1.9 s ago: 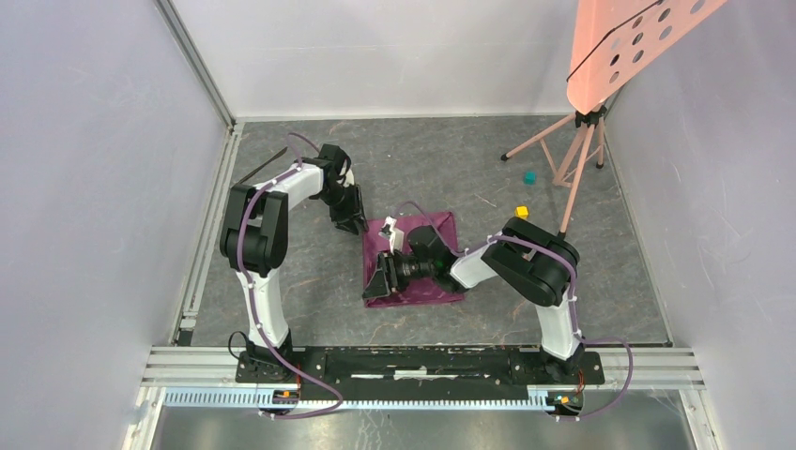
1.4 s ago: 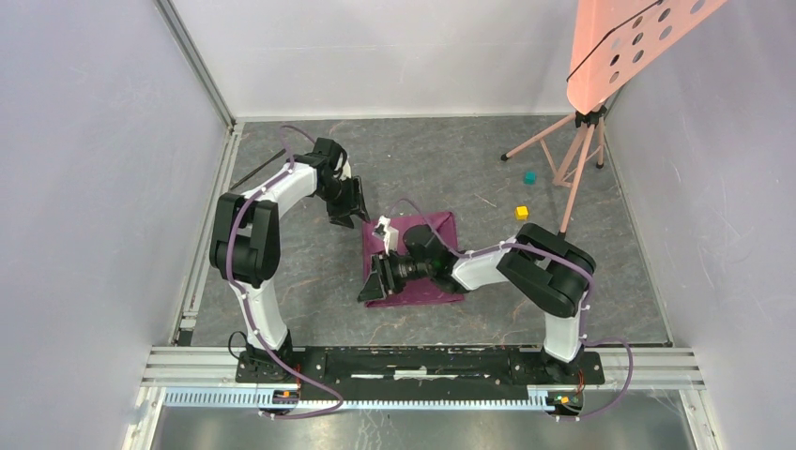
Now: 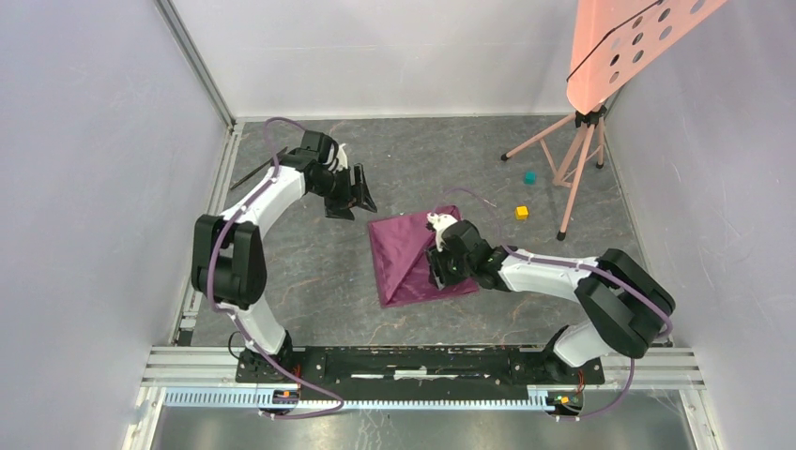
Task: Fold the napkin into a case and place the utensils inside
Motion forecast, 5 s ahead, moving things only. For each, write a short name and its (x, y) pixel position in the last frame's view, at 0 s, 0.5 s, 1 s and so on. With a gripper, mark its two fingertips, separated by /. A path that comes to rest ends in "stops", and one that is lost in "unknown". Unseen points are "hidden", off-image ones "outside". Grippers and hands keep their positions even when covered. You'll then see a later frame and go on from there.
purple cloth napkin: (422, 255) (430, 254) (439, 253) (448, 252) (448, 252) (447, 252) (445, 251) (446, 248) (436, 246) (362, 259) (288, 276)
robot's left gripper: (355, 217)/(376, 210) (351, 208)/(372, 201) (352, 208)/(373, 201) (353, 209)/(373, 202) (353, 209)/(374, 202) (353, 210)/(374, 203) (364, 271)/(383, 253) (390, 257)/(401, 240) (393, 246)/(393, 246) (276, 231)/(276, 231) (312, 232)/(312, 232)
robot's right gripper: (432, 278)/(442, 273) (438, 271)/(459, 255) (421, 303)/(434, 292) (422, 305)/(432, 297) (426, 309)/(435, 302) (430, 300)/(430, 300) (424, 292)/(424, 292) (426, 286)/(426, 286) (423, 286)/(423, 286) (295, 302)/(295, 302) (341, 284)/(341, 284)

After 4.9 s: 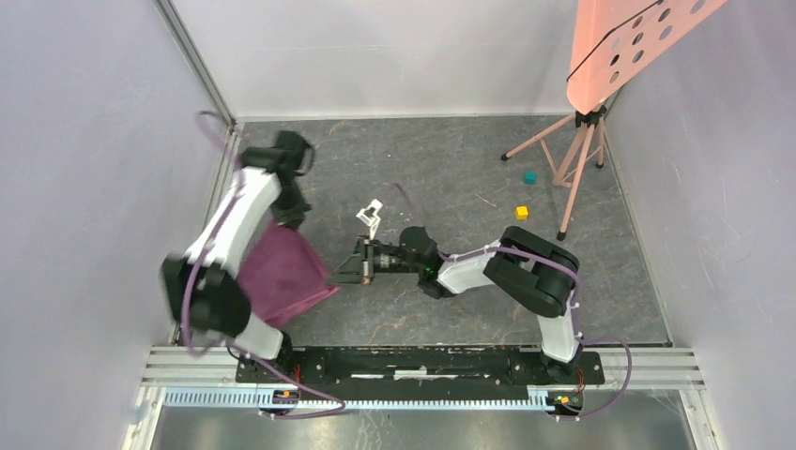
purple cloth napkin: (281, 276) (338, 274) (361, 272) (361, 272) (374, 273) (395, 273) (401, 275) stops
robot's left gripper: (294, 227)/(294, 227) (375, 236)/(375, 236) (381, 223)/(402, 220) (334, 257)/(361, 254) (332, 269)/(358, 266) (350, 257)/(368, 245) (348, 258)/(362, 245) (344, 256)/(360, 243) (344, 257)/(362, 243) (346, 258)/(364, 243) (333, 228)/(355, 217)
robot's right gripper: (325, 283)/(325, 283) (393, 287)/(393, 287) (415, 298)/(423, 292) (407, 294)/(417, 287) (427, 278)/(428, 278) (444, 259)/(464, 248) (387, 228)/(399, 224) (404, 219)/(415, 215) (400, 235)/(413, 228) (436, 278)/(451, 270) (446, 284)/(464, 275)

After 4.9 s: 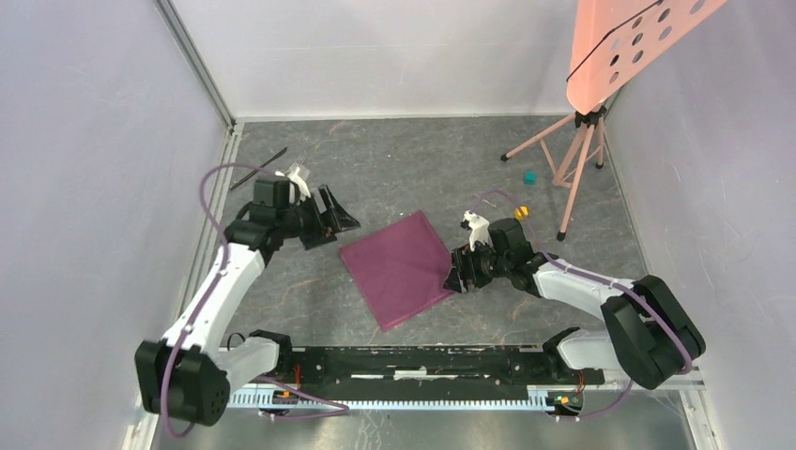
purple cloth napkin: (400, 270) (414, 269) (419, 269) (419, 269) (419, 269) (419, 269) (419, 268) (420, 265) (418, 262) stops
robot's left gripper: (337, 236)/(358, 224) (316, 191)/(343, 183) (301, 150)/(333, 139) (271, 171)/(306, 159) (277, 167)/(311, 157) (279, 167)/(312, 157) (281, 168)/(313, 158) (285, 170)/(318, 160) (317, 230)/(343, 215) (336, 283)/(352, 260) (353, 284)/(365, 262)
robot's right gripper: (445, 284)/(462, 275) (455, 279)/(476, 267) (416, 311)/(438, 286) (387, 329)/(403, 309) (401, 335)/(413, 318) (401, 329)/(413, 314) (408, 324)/(414, 316) (414, 315)/(414, 315) (410, 313)/(410, 313) (401, 316)/(401, 316) (400, 308)/(400, 308)

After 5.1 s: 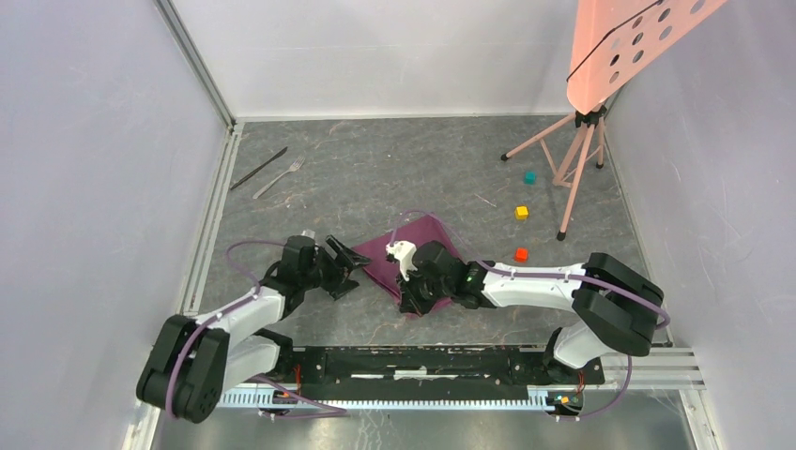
purple cloth napkin: (414, 262) (414, 260) (408, 263) (400, 271) (393, 278) (395, 277) (398, 275) stops
robot's left gripper: (357, 281)/(369, 261) (365, 268)/(372, 256) (359, 263)/(359, 263) (336, 272)/(336, 272) (357, 260)/(357, 260) (366, 259)/(366, 259) (368, 255)/(368, 255) (369, 256)/(369, 256) (370, 256)/(370, 256) (363, 250)/(391, 241) (339, 251)/(349, 244)
robot's right gripper: (401, 307)/(401, 307) (403, 303)/(403, 303) (399, 310)/(399, 310) (382, 328)/(382, 328) (401, 322)/(401, 322) (408, 322)/(409, 321) (412, 319)/(423, 304) (405, 296)/(415, 285) (404, 288)/(404, 288) stops

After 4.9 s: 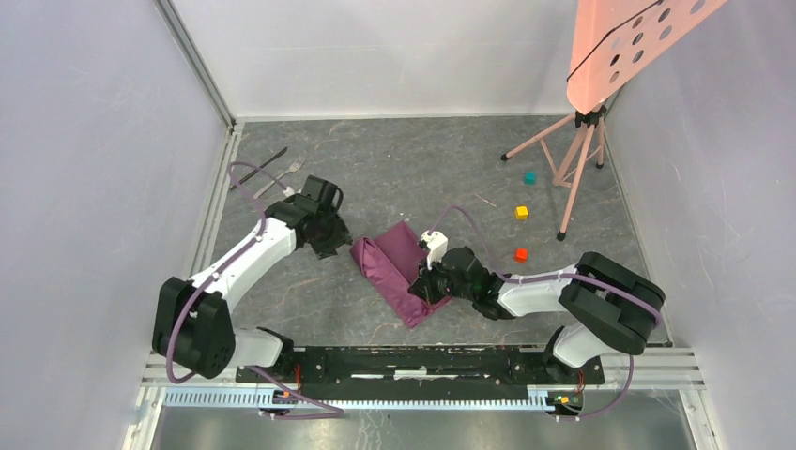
robot's left gripper: (339, 251)/(352, 243) (360, 244)/(362, 242) (365, 248)/(366, 247) (365, 250)/(367, 249) (368, 251)/(369, 250) (367, 251)/(369, 250) (368, 252)/(370, 251) (369, 252)/(371, 251) (360, 241)/(377, 232) (351, 279)/(369, 269) (371, 242)/(390, 231)
robot's right gripper: (409, 288)/(409, 288) (410, 287)/(410, 287) (409, 289)/(409, 289) (408, 291)/(408, 291) (402, 282)/(411, 273) (362, 290)/(369, 277) (375, 306)/(381, 296) (410, 339)/(414, 326) (412, 306)/(422, 291) (447, 271)/(462, 265) (430, 304)/(437, 299)

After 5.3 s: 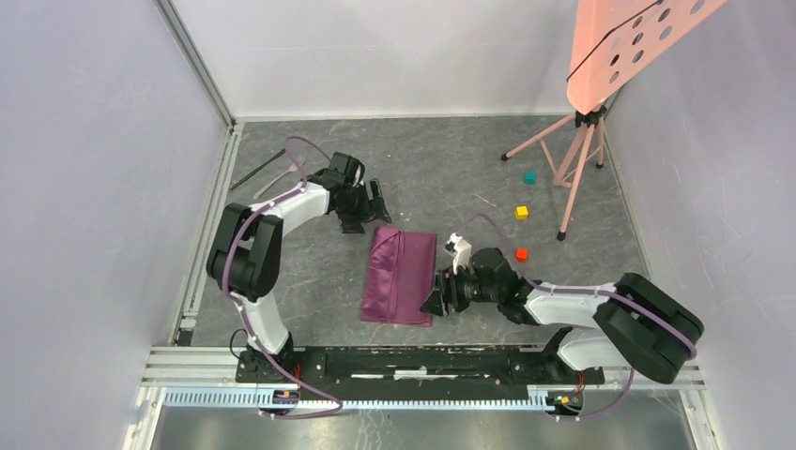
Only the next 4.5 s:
robot's left gripper: (365, 230)/(390, 221) (393, 294)/(424, 300) (419, 311)/(442, 319) (420, 317)/(433, 322) (416, 316)/(416, 316) (416, 312)/(416, 312) (416, 312)/(416, 312) (418, 312)/(418, 312) (421, 313)/(421, 313) (413, 309)/(439, 314)
robot's right gripper: (421, 307)/(434, 299) (459, 272)/(486, 265) (469, 278)/(496, 273) (464, 280)/(490, 273) (451, 281)/(471, 275) (427, 275)/(441, 280) (417, 276)/(431, 284) (421, 273)/(431, 279) (424, 263)/(431, 267) (427, 265)/(427, 265)

